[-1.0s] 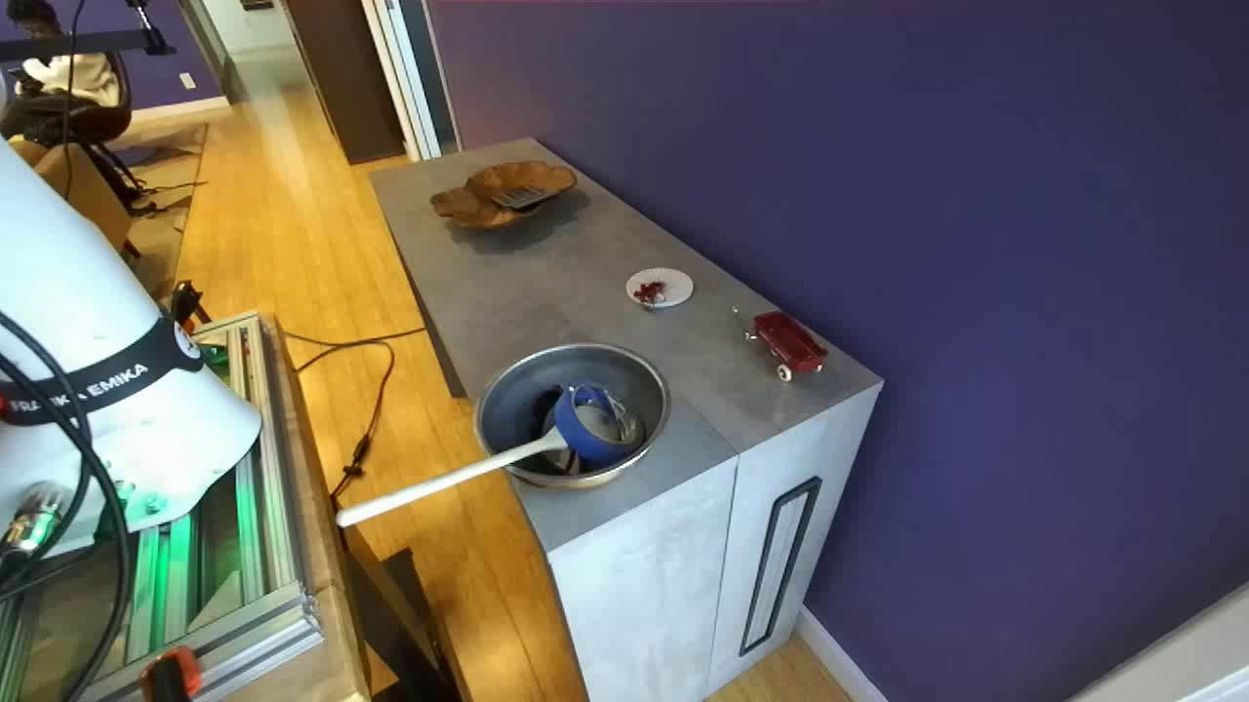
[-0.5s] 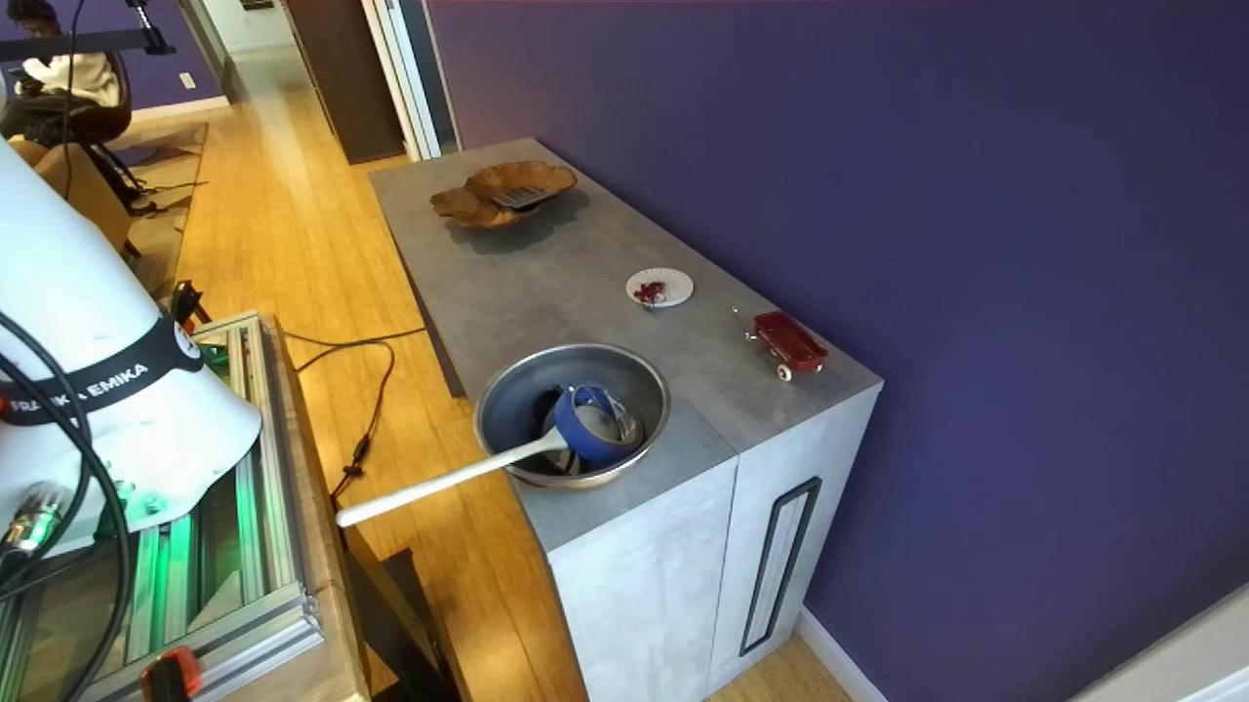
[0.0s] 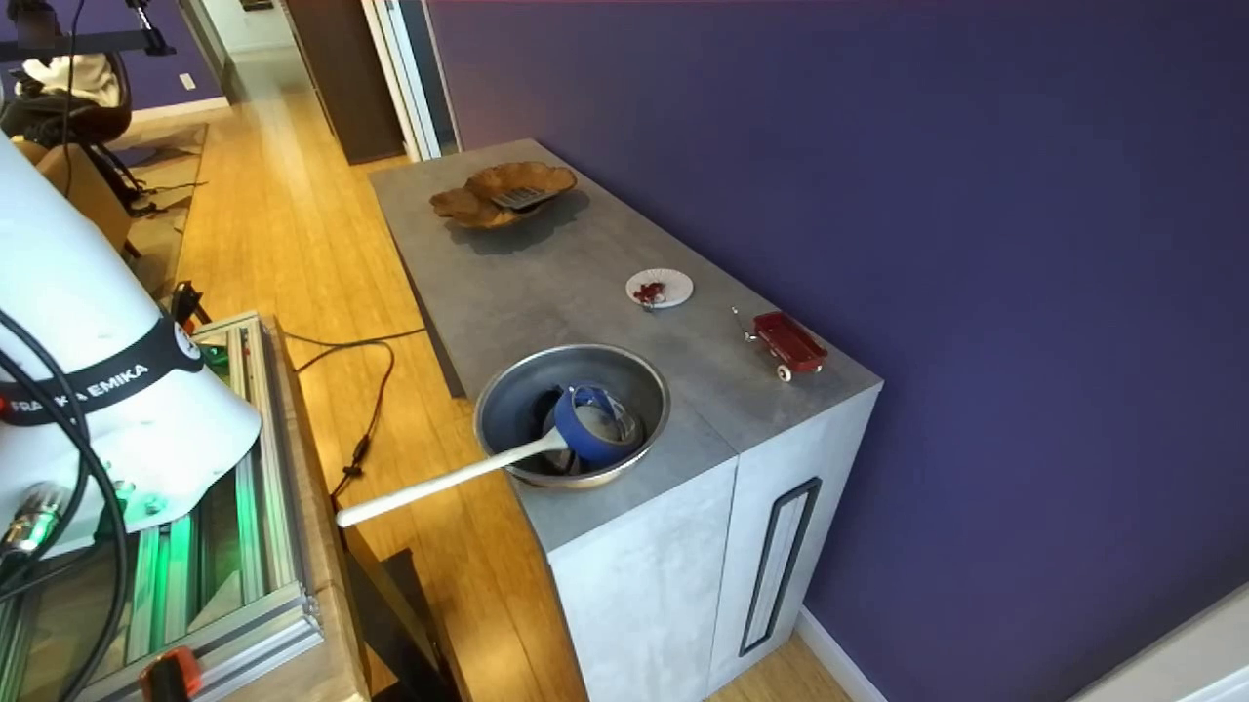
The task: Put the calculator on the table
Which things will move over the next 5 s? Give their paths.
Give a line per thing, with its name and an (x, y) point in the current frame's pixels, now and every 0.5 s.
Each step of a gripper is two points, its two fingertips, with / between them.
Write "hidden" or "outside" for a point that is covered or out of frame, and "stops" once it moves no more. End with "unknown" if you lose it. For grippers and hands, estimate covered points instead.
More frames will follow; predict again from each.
gripper: outside (482, 42)/(444, 33) (491, 68)/(450, 54) (496, 164)/(465, 136) (516, 200)/(494, 168) (505, 197)/(485, 162) (509, 200)/(490, 166) (520, 208)/(501, 174) (524, 210)/(506, 176) (521, 212)/(504, 180) (530, 213)/(521, 196)

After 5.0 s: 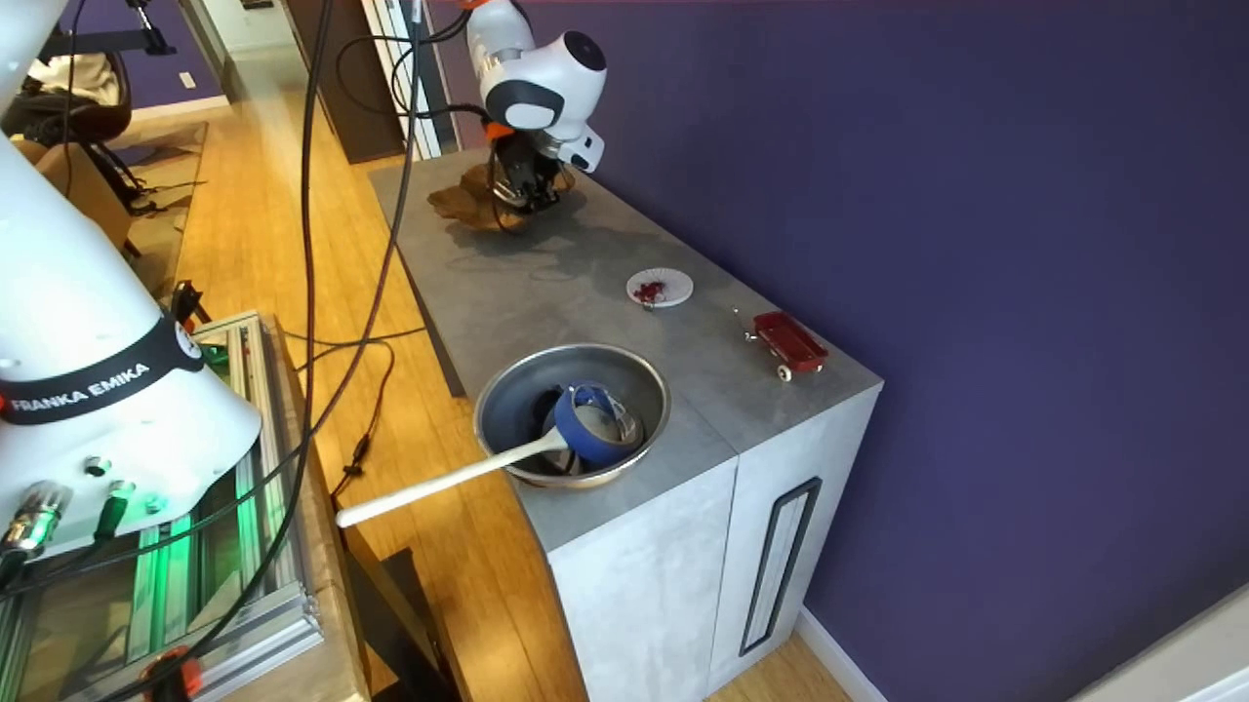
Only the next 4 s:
dark grey calculator: (515, 195) (526, 184) (532, 178) hidden hidden hidden (590, 214) (605, 239) (605, 240)
gripper: (530, 213)/(521, 196) (525, 195)/(521, 187) (514, 171)/(511, 165) (516, 202)/(513, 195) (504, 234)/(503, 226) (528, 229)/(527, 220) (563, 228)/(563, 220) (573, 253)/(575, 233) (552, 287)/(554, 240)

